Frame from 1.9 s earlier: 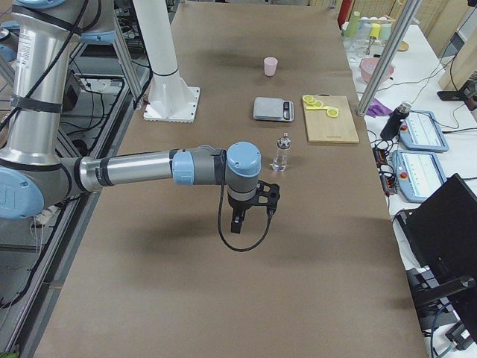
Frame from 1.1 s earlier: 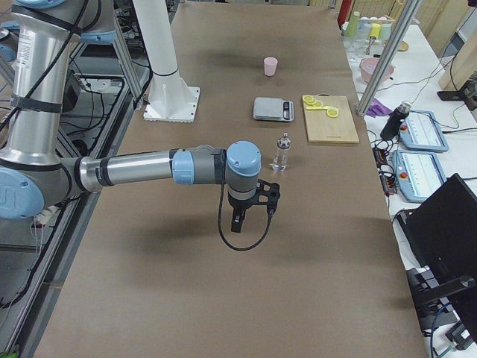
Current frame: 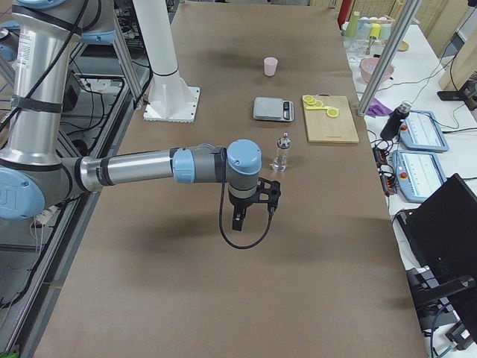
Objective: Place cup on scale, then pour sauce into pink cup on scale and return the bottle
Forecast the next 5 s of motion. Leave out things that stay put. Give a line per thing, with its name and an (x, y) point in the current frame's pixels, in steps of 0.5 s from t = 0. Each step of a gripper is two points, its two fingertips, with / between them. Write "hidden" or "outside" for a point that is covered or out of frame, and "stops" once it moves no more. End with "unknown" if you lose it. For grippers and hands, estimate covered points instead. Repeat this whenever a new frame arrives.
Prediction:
robot's left gripper: outside/(267, 4) outside/(266, 5) (266, 0)/(265, 6) outside/(267, 4) outside/(276, 1) (272, 30)/(275, 35) (269, 47)/(273, 53) (268, 56)/(271, 63) (267, 60)/(269, 65) (267, 64)/(268, 65) (271, 59)/(271, 59)

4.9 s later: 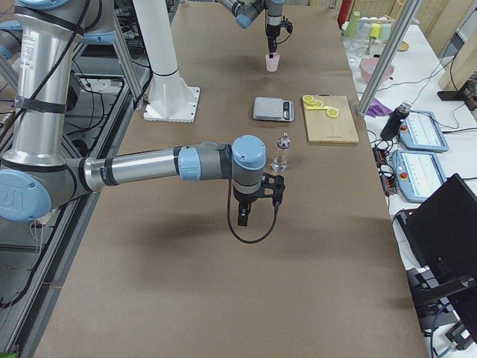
pink plastic cup: (272, 62) (273, 72) (274, 81) (274, 91) (271, 95) (268, 99) stops
robot's left gripper: (270, 60)/(270, 60) (275, 56)/(275, 57) (267, 70)/(267, 71) (271, 88)/(271, 89) (267, 94)/(267, 94) (265, 96)/(266, 96) (267, 87)/(272, 93) (266, 72)/(273, 79) (264, 68)/(271, 74) stops
robot's right gripper: (247, 198)/(244, 222) (247, 197)/(244, 222) (247, 196)/(244, 221) (248, 196)/(245, 220) (249, 195)/(246, 219) (249, 195)/(246, 219) (250, 190)/(248, 214) (255, 166)/(256, 190) (252, 136)/(258, 156) (254, 125)/(258, 143) (254, 129)/(259, 146)

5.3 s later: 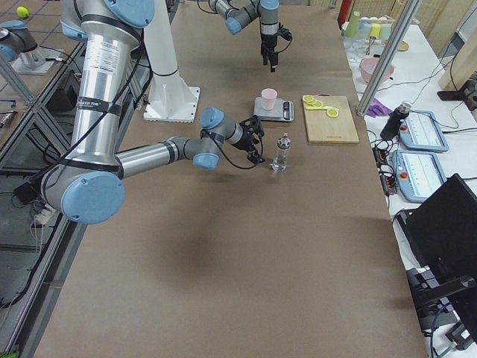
clear glass sauce bottle: (282, 154) (282, 154) (282, 154) (282, 154) (282, 154) (282, 153) (283, 153) (284, 152) (292, 145) (303, 135) (297, 122)
robot's left gripper: (265, 67)/(272, 74) (265, 68)/(272, 74) (265, 68)/(272, 74) (265, 67)/(272, 74) (265, 67)/(272, 74) (266, 67)/(272, 74) (266, 68)/(272, 75) (266, 68)/(272, 75) (266, 68)/(272, 75) (270, 65)/(276, 71) (275, 60)/(279, 66)
robot's right gripper: (259, 144)/(264, 161) (264, 149)/(269, 165) (270, 146)/(275, 162) (271, 148)/(277, 163) (274, 151)/(282, 165) (276, 151)/(283, 164) (278, 152)/(285, 166) (284, 152)/(289, 162) (296, 148)/(302, 158) (304, 138)/(311, 145) (299, 128)/(306, 128)

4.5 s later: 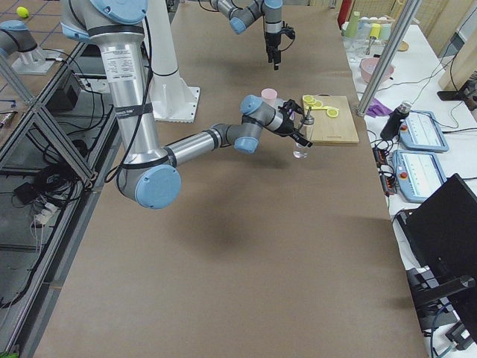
clear glass sauce bottle: (303, 135) (297, 122) (292, 110) (289, 109) (285, 109) (283, 109) (281, 110) (280, 111) (280, 110) stops
robot's right gripper: (304, 138)/(311, 145) (299, 128)/(306, 128) (294, 117)/(300, 116) (286, 114)/(293, 112) (287, 117)/(293, 110) (286, 117)/(292, 108) (284, 119)/(289, 109) (284, 118)/(289, 107) (285, 116)/(290, 104) stops

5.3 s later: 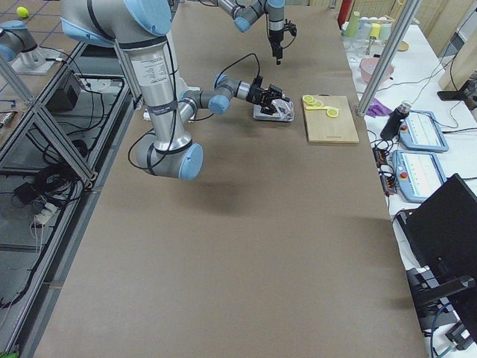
clear glass sauce bottle: (280, 107) (282, 105) (286, 114) (291, 123) (294, 133) (294, 141) (294, 149) (295, 154) (296, 156) (292, 158) (291, 159)
robot's right gripper: (285, 113)/(290, 102) (284, 112)/(290, 107) (288, 119)/(294, 119) (293, 128)/(297, 134) (297, 136)/(300, 146) (297, 146)/(299, 155) (296, 152)/(299, 161) (297, 154)/(300, 167) (296, 154)/(299, 169) (287, 157)/(291, 173) (271, 155)/(275, 171)

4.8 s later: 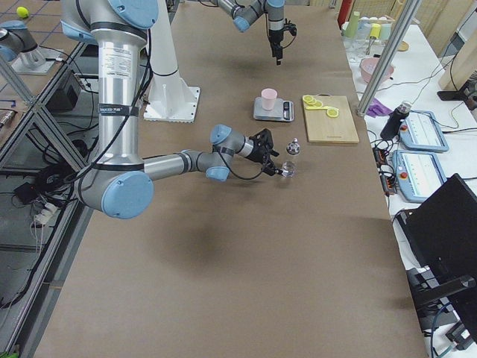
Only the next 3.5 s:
robot's left gripper: (274, 59)/(278, 66) (274, 59)/(278, 66) (274, 58)/(278, 65) (284, 42)/(288, 48) (290, 5)/(291, 13) outside/(276, 3) outside/(272, 4) outside/(269, 5)
robot's right gripper: (279, 157)/(282, 173) (260, 149)/(264, 166) (262, 139)/(267, 160) (273, 150)/(277, 172) (276, 172)/(275, 194) (269, 198)/(265, 221) (262, 210)/(257, 234) (262, 210)/(257, 234)

